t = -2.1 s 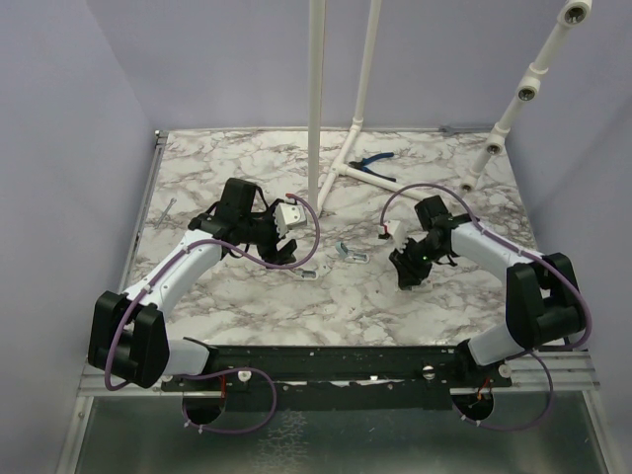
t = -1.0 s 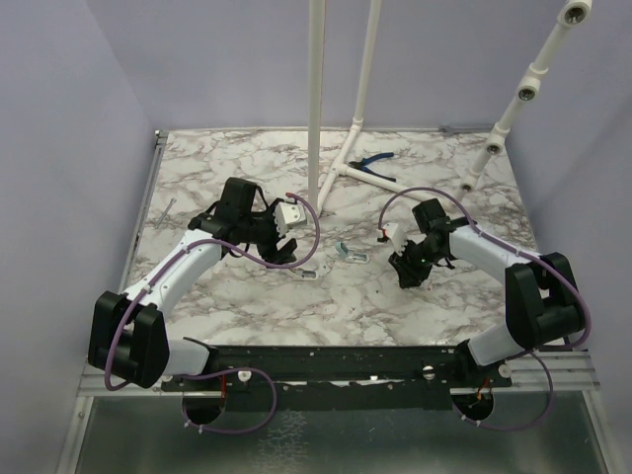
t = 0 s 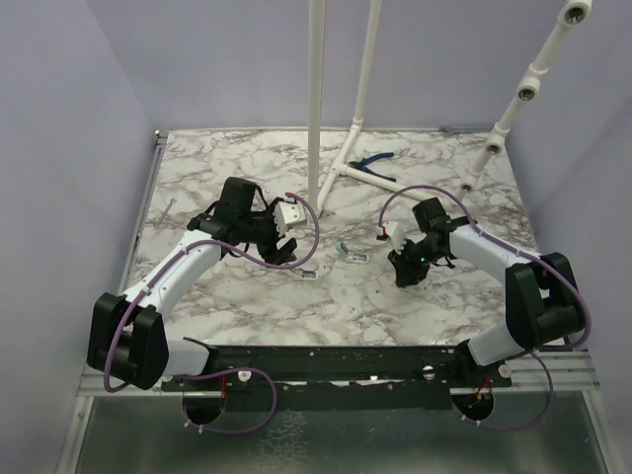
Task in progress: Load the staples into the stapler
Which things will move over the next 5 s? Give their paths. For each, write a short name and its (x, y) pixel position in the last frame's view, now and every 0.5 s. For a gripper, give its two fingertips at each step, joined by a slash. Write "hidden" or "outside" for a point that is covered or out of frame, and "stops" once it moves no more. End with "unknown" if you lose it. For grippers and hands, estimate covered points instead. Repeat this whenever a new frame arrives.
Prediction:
strip of staples: hidden hidden hidden hidden hidden hidden hidden hidden (397, 283) (389, 279) (371, 266)
robot's right gripper: (398, 284)/(400, 281) (395, 283)/(398, 279) (399, 282)/(401, 278) (399, 282)/(401, 277) (397, 282)/(400, 278) (396, 285)/(398, 279) (395, 285)/(397, 280) (395, 284)/(396, 282) (394, 281)/(395, 279) (388, 277)/(389, 275) (368, 265)/(369, 263)

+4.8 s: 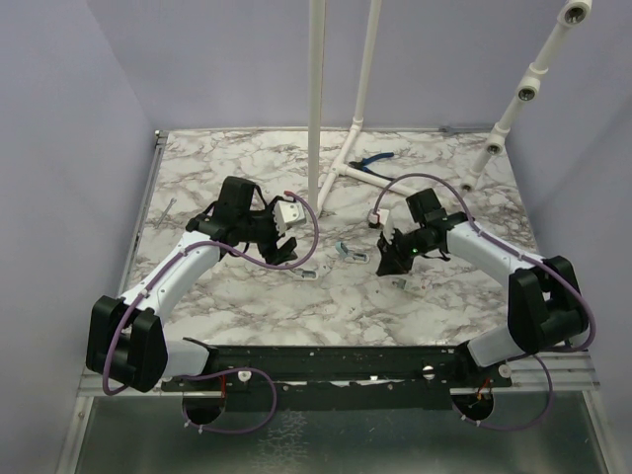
strip of staples: (379, 275) (358, 254) hidden hidden (353, 245) hidden hidden hidden hidden hidden hidden
robot's left gripper: (290, 229)/(298, 256) (330, 235)/(331, 262) (352, 251)/(351, 269) (355, 235)/(357, 259) (350, 214)/(352, 242) (349, 221)/(352, 244) (352, 221)/(355, 235) (352, 227)/(354, 237) (353, 229)/(355, 238) (355, 227)/(356, 234) (355, 229)/(356, 232)
robot's right gripper: (378, 272)/(379, 271) (361, 252)/(361, 250) (362, 251)/(361, 249) (357, 252)/(357, 250) (353, 242)/(354, 241) (354, 231)/(355, 230) stops

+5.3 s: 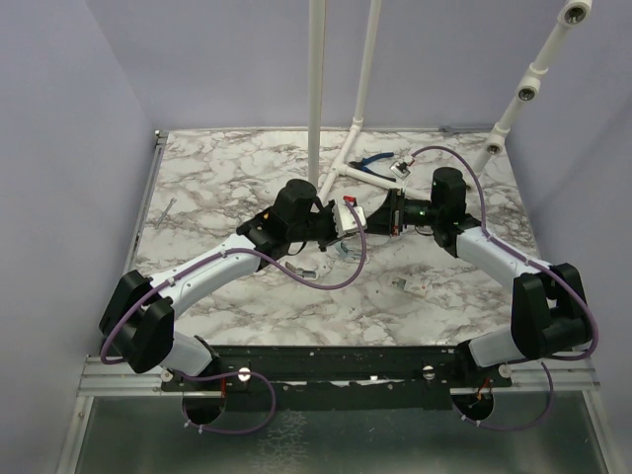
robot's left gripper: (355, 229)/(356, 232) (351, 235)/(352, 239) (353, 245)/(353, 248) (353, 247)/(353, 251) (354, 247)/(354, 251) (354, 247)/(354, 251) (354, 248)/(354, 251) (354, 248)/(354, 251) (355, 247)/(355, 250) (354, 242)/(355, 256) (348, 231)/(348, 255)
robot's right gripper: (356, 228)/(357, 228) (362, 232)/(365, 230) (369, 241)/(370, 234) (361, 243)/(361, 239) (356, 248)/(355, 246) (355, 244)/(355, 243) (356, 247)/(355, 246) (356, 247)/(356, 246) (355, 246)/(355, 246) (355, 246)/(355, 246) (362, 251)/(362, 251)

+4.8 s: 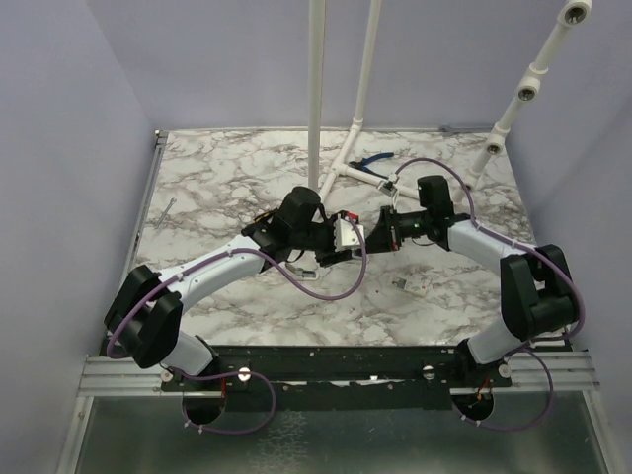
small light blue stapler: (352, 255) (352, 255) (352, 255) (352, 255) (351, 263) (350, 270) (349, 276) stops
strip of staples: (360, 249) (365, 254) (365, 259) (366, 257) (366, 256) (365, 254) (365, 254) (365, 257) (362, 263) (359, 269) (356, 272)
robot's left gripper: (352, 236)/(353, 257) (344, 240)/(343, 264) (337, 233)/(336, 257) (342, 238)/(341, 256) (342, 246)/(343, 253) (340, 260)/(342, 266) (336, 274)/(339, 280) (334, 269)/(341, 282) (330, 246)/(339, 266) (329, 225)/(336, 246) (329, 224)/(336, 246)
robot's right gripper: (358, 250)/(358, 250) (365, 254)/(366, 254) (366, 258)/(367, 258) (366, 256)/(367, 256) (368, 253)/(368, 253) (368, 251)/(369, 251) (369, 252)/(369, 252) (369, 254)/(369, 254) (363, 262)/(364, 262) (360, 268)/(360, 268) (355, 270)/(356, 270)

